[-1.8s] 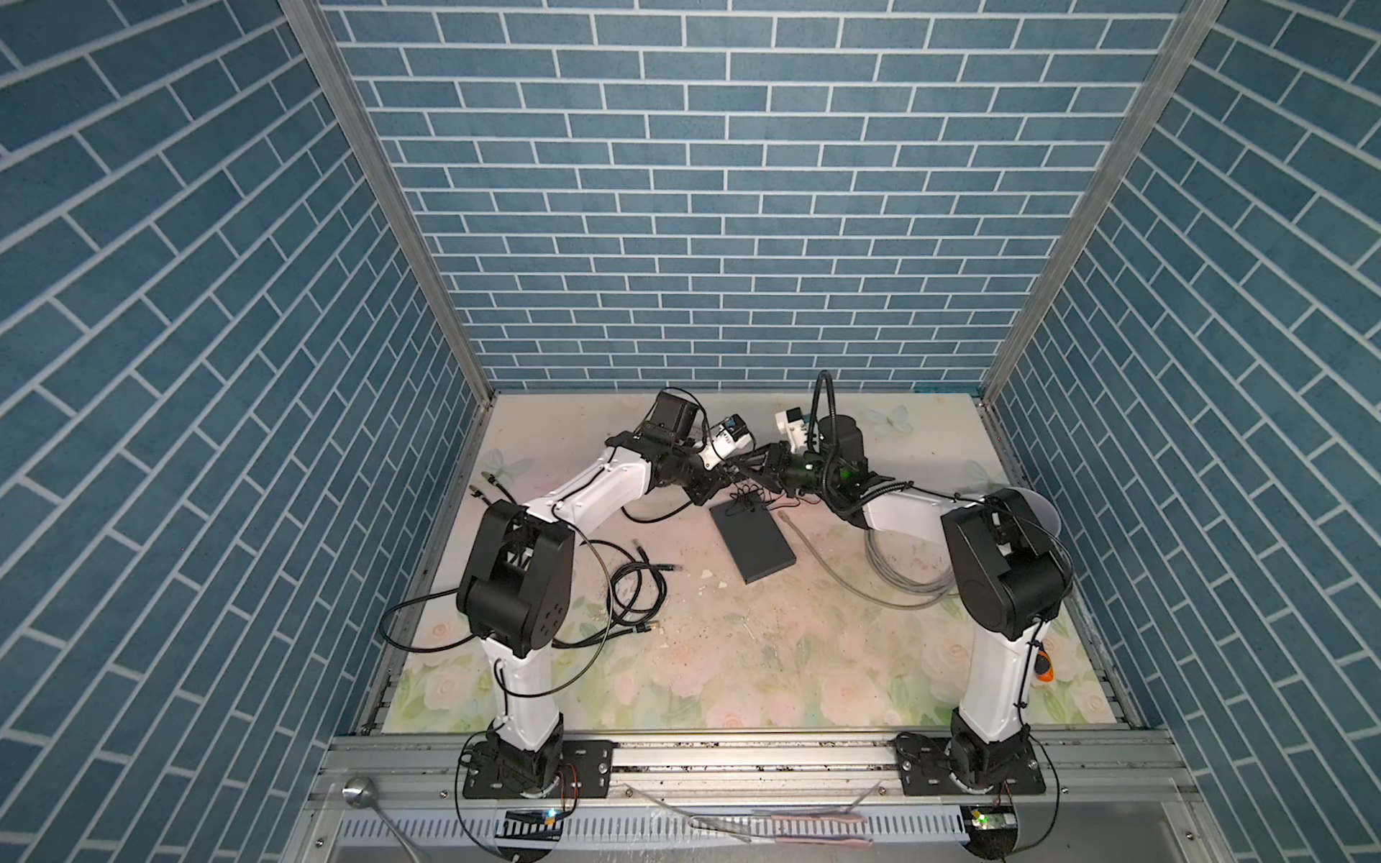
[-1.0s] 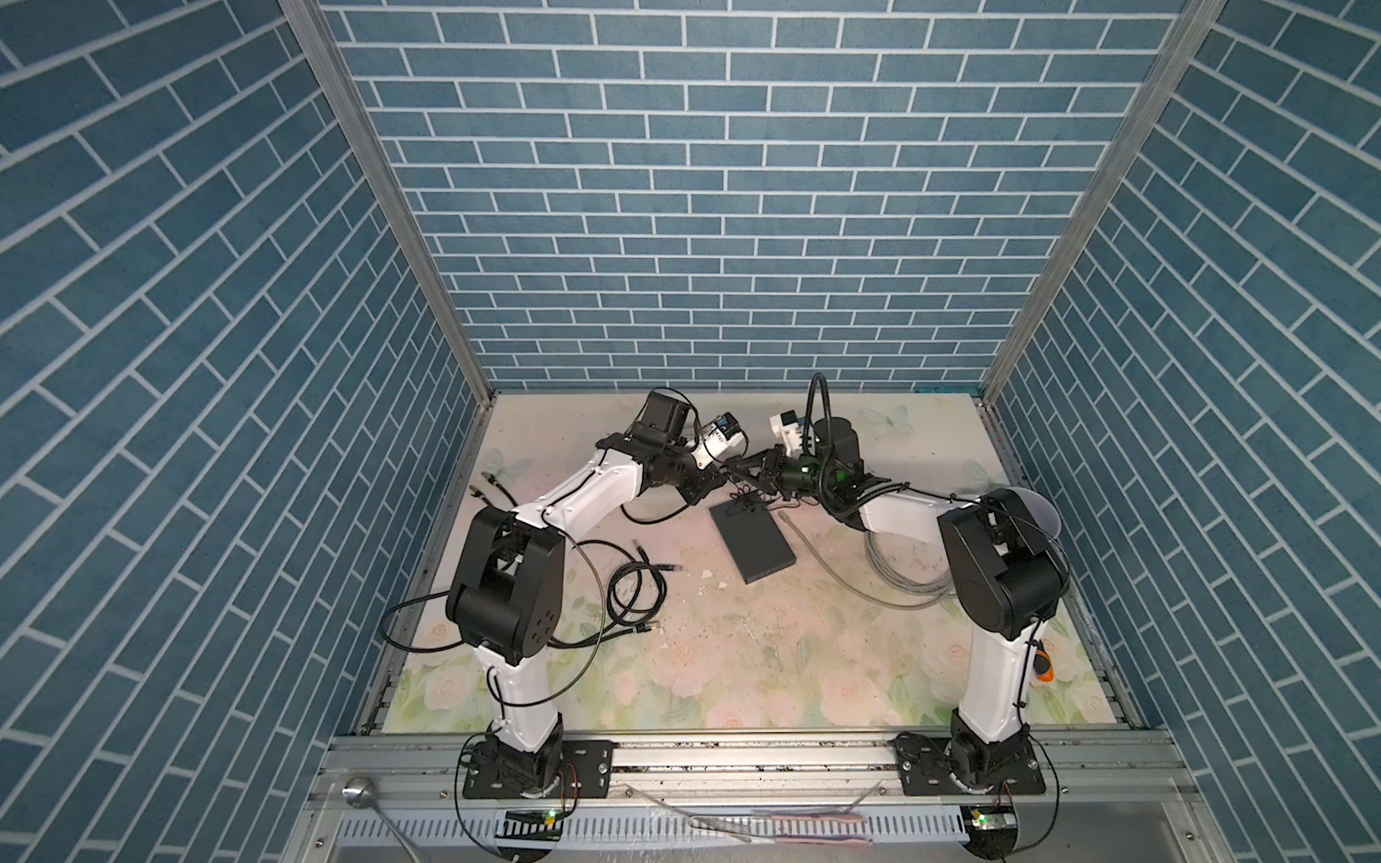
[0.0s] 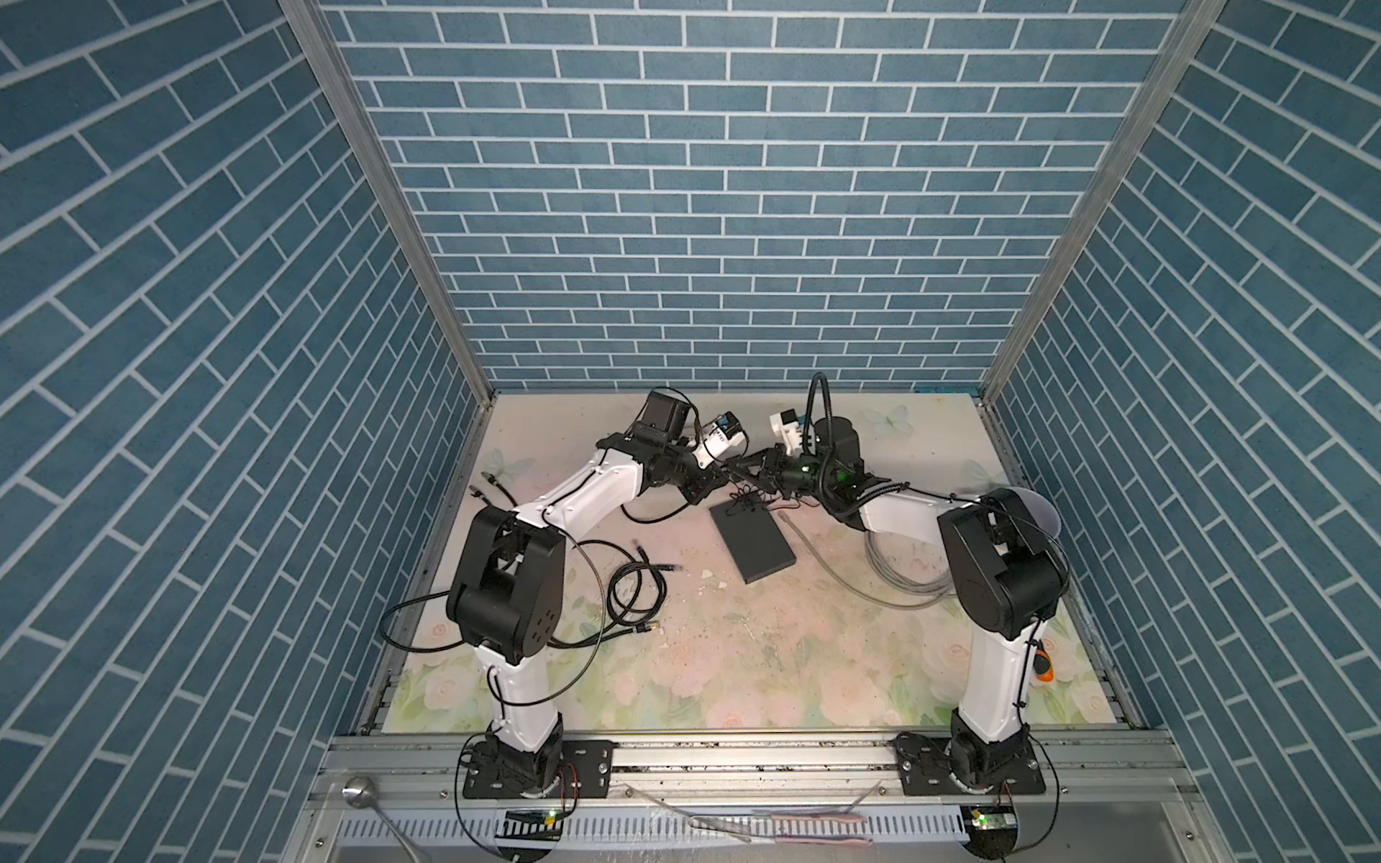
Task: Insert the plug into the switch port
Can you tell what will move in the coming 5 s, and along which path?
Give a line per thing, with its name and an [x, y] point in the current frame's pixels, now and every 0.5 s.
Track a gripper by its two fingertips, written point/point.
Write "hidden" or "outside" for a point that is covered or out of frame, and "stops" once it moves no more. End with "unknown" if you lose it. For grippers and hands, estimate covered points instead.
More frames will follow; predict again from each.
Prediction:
robot's left gripper: [722, 474]/[727, 481] [723, 474]/[726, 478] [701, 498]/[703, 502] [689, 525]/[692, 529] [693, 526]/[696, 530] [705, 526]/[707, 530] stops
robot's right gripper: [731, 466]/[732, 467] [730, 466]/[731, 467] [768, 475]/[778, 484] [769, 497]/[790, 505] [755, 509]/[777, 514] [749, 508]/[771, 512] [747, 510]/[770, 513] [746, 512]/[768, 514] [743, 510]/[763, 511] [744, 519]/[760, 518] [743, 521]/[759, 519]

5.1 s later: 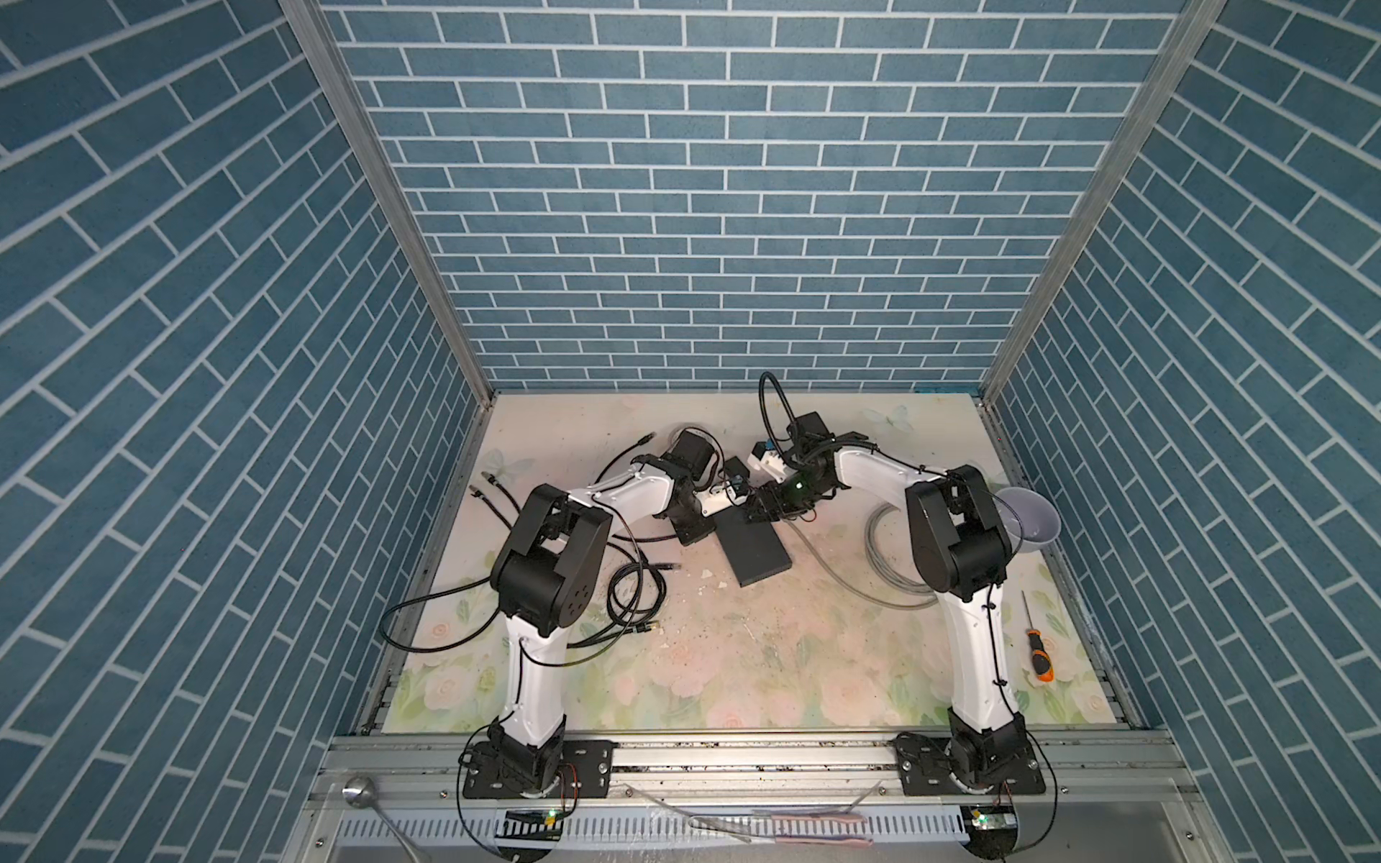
coiled black ethernet cable: [637, 587] [637, 587] [637, 587] [637, 587] [637, 587] [637, 587] [653, 594] [693, 591] [712, 587] stops
robot's left gripper: [707, 527]/[709, 531] [707, 529]/[709, 533] [709, 519]/[715, 535] [683, 491]/[694, 506] [664, 554]/[676, 571] [655, 559]/[663, 578] [669, 567]/[670, 570] [698, 558]/[700, 560] [719, 548]/[720, 551] stops
robot's right gripper: [743, 522]/[758, 520] [744, 525]/[759, 522] [749, 518]/[768, 518] [761, 505]/[784, 505] [771, 514]/[795, 514] [766, 516]/[790, 516] [765, 518]/[788, 517] [760, 535]/[779, 533] [734, 540]/[746, 538] [729, 544]/[738, 543] [728, 541]/[734, 541]

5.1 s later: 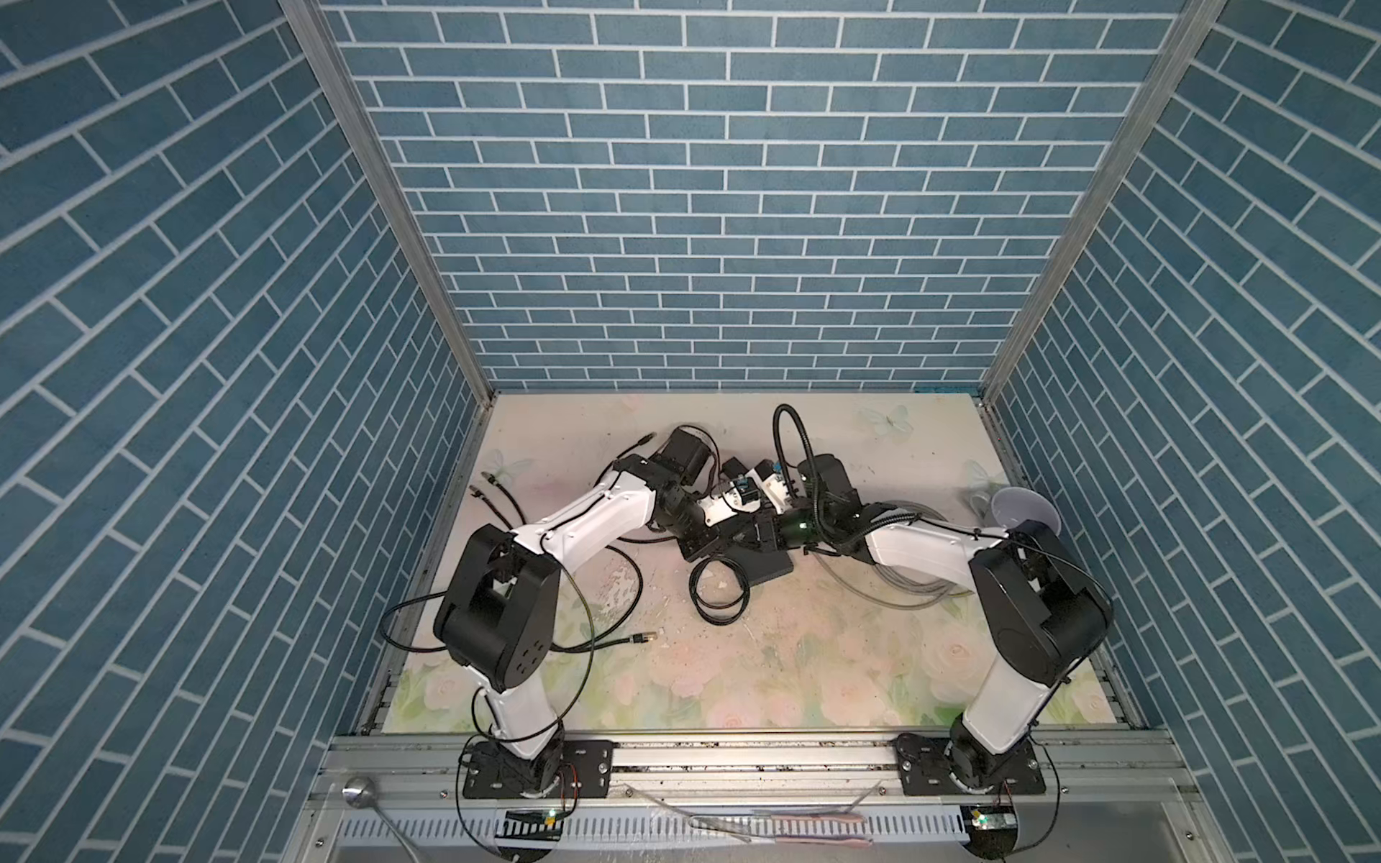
coiled black ethernet cable: [721, 585] [721, 585] [713, 569] [707, 559] [704, 559] [706, 555] [706, 550] [707, 550] [705, 555] [700, 564] [698, 565]
robot's left gripper: [724, 547]/[726, 550] [724, 545]/[725, 548] [715, 528]/[724, 548] [726, 525]/[733, 545] [728, 533]/[734, 550] [713, 543]/[719, 560] [721, 522]/[727, 539] [734, 520]/[736, 524] [738, 532]/[740, 535] [733, 554]/[734, 557] [733, 554]/[734, 557]
robot's right gripper: [728, 540]/[734, 540] [730, 537]/[732, 538] [738, 531]/[741, 535] [739, 533]/[741, 538] [740, 533]/[742, 537] [746, 522]/[748, 527] [746, 520]/[747, 525] [745, 516]/[746, 521] [756, 508]/[762, 528] [764, 522]/[774, 524] [750, 537]/[756, 534]

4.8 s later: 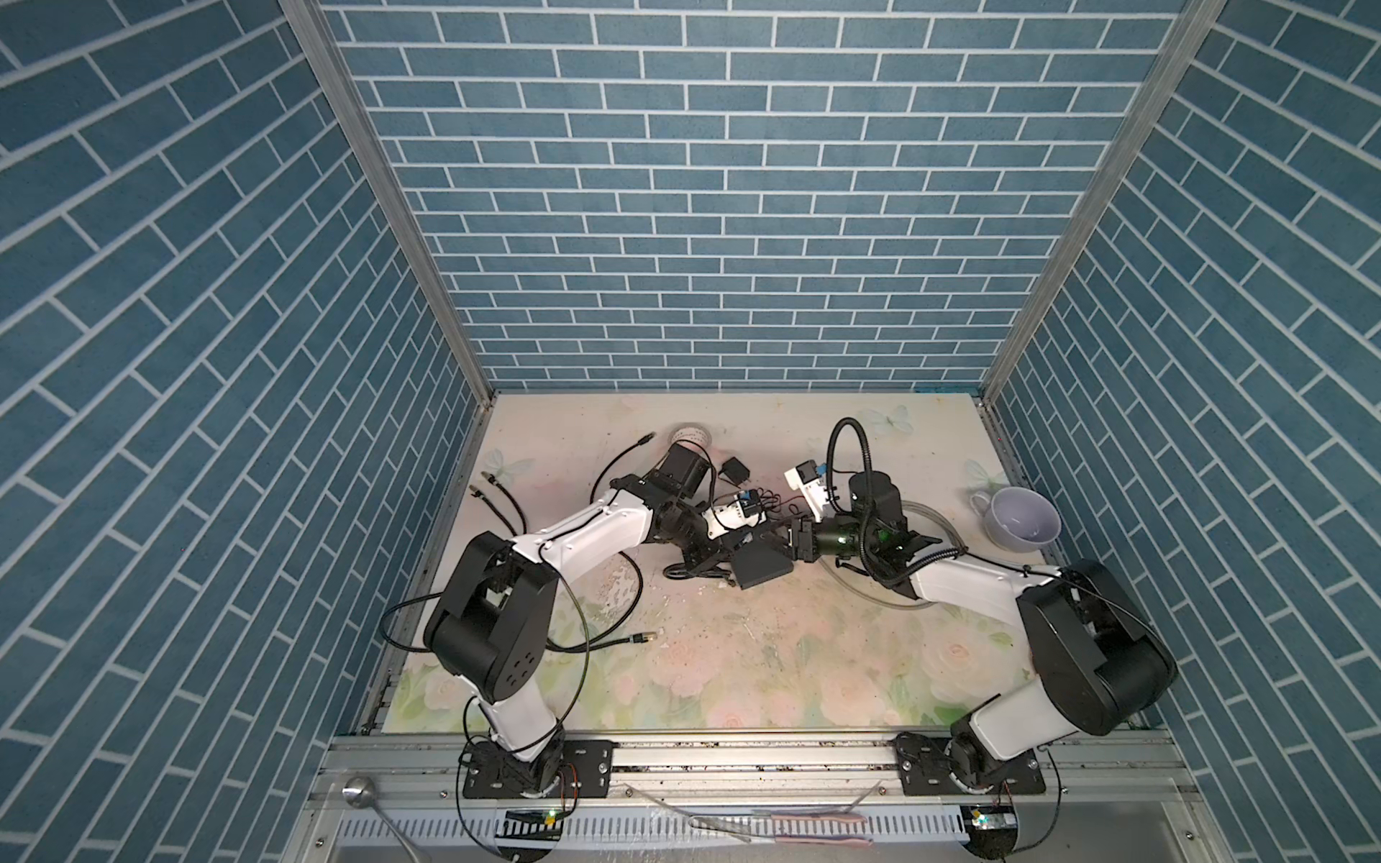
coiled black ethernet cable: [699, 565] [698, 564] [697, 563] [697, 563] [697, 561] [694, 555] [690, 550] [688, 552] [678, 558] [671, 572] [673, 583]
robot's left gripper: [735, 555]/[736, 558] [733, 554]/[734, 557] [732, 552]/[733, 555] [732, 552]/[732, 555] [731, 551]/[732, 554] [731, 533]/[736, 545] [729, 540]/[735, 555] [734, 541]/[736, 545] [720, 558]/[722, 561] [699, 579]/[701, 584] [718, 588]/[720, 593]
robot's right gripper: [755, 534]/[762, 531] [744, 534]/[749, 532] [742, 538]/[744, 537] [740, 535]/[745, 534] [737, 529]/[739, 529] [741, 531]/[742, 532] [740, 529]/[741, 530] [738, 526]/[740, 528] [761, 508]/[768, 519] [789, 521]/[802, 532] [782, 529]/[798, 541]

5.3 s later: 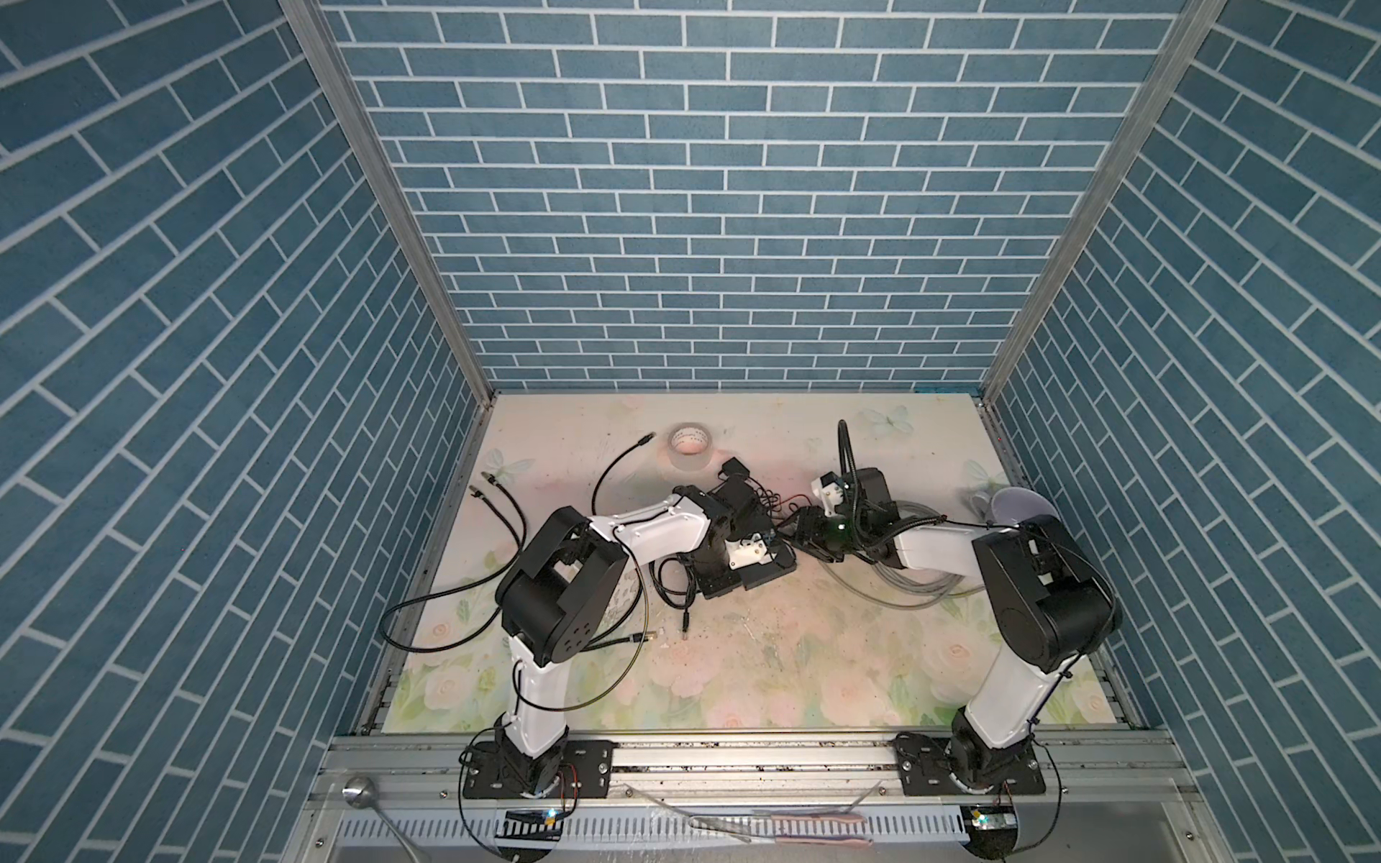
coiled black ethernet cable: [680, 585] [680, 585] [662, 589] [665, 589] [664, 589] stops
robot's left gripper: [722, 586]/[724, 592] [719, 589]/[722, 595] [716, 586]/[719, 593] [706, 564]/[712, 576] [698, 583]/[706, 597] [697, 592]/[704, 605] [697, 595]/[699, 598] [693, 584]/[699, 595] [692, 590]/[697, 602] stops

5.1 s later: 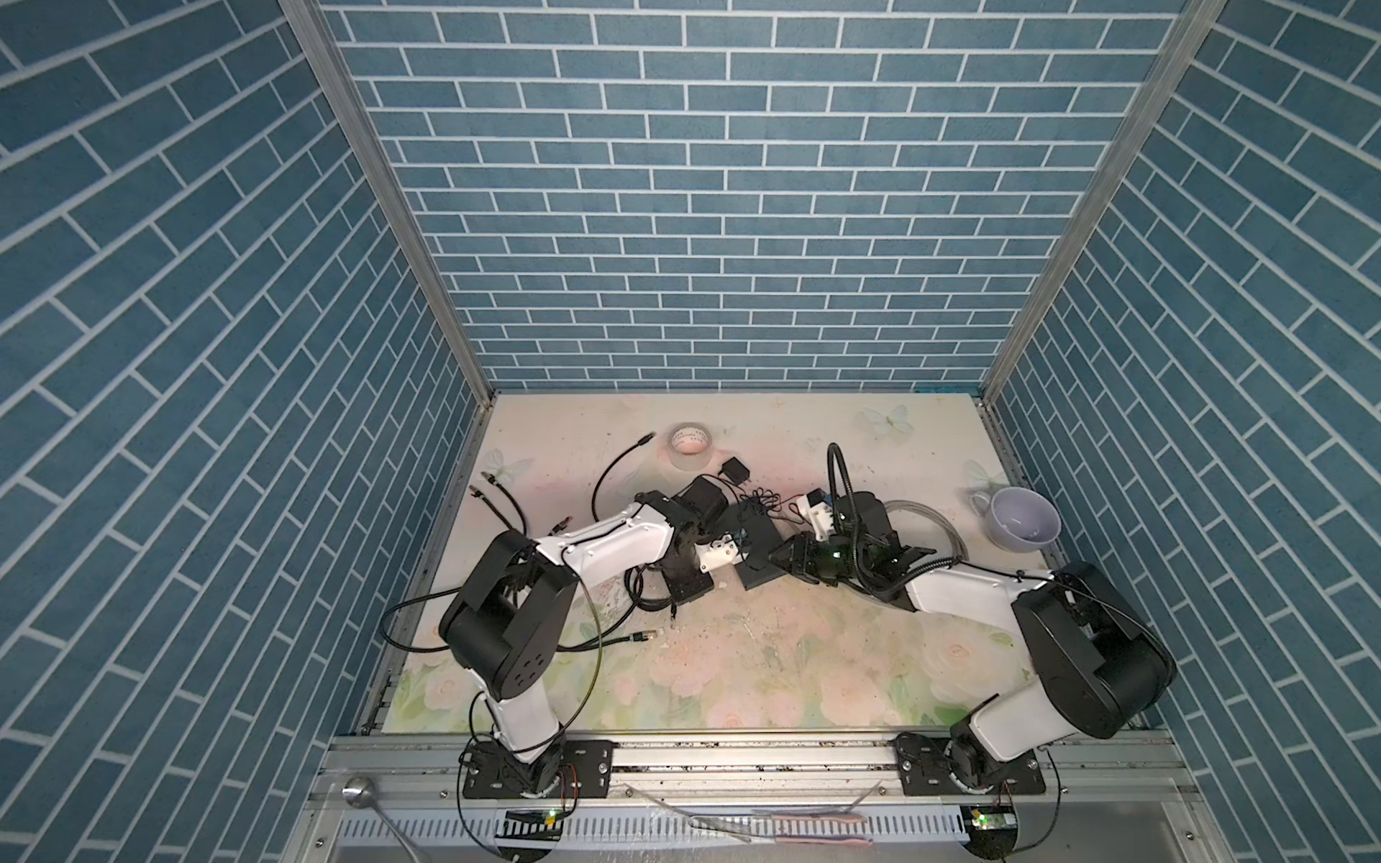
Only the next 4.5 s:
coiled black ethernet cable: [656, 583] [682, 559] [684, 559] [684, 559] [684, 561] [675, 563] [669, 565] [668, 569] stops
robot's left gripper: [694, 589]/[696, 592] [713, 562]/[714, 566] [715, 562]/[716, 566] [714, 561]/[716, 565] [712, 562]/[715, 569] [707, 564]/[712, 576] [710, 562]/[712, 566] [714, 566]/[716, 570] [701, 594]/[703, 598] [712, 581]/[714, 585]
robot's right gripper: [764, 558]/[770, 561] [730, 551]/[734, 559] [725, 545]/[728, 553] [724, 550]/[725, 552] [724, 553]/[725, 555] [723, 550]/[724, 551] [723, 546]/[723, 548] [732, 548]/[733, 550] [789, 535]/[793, 540] [775, 549]/[782, 556]

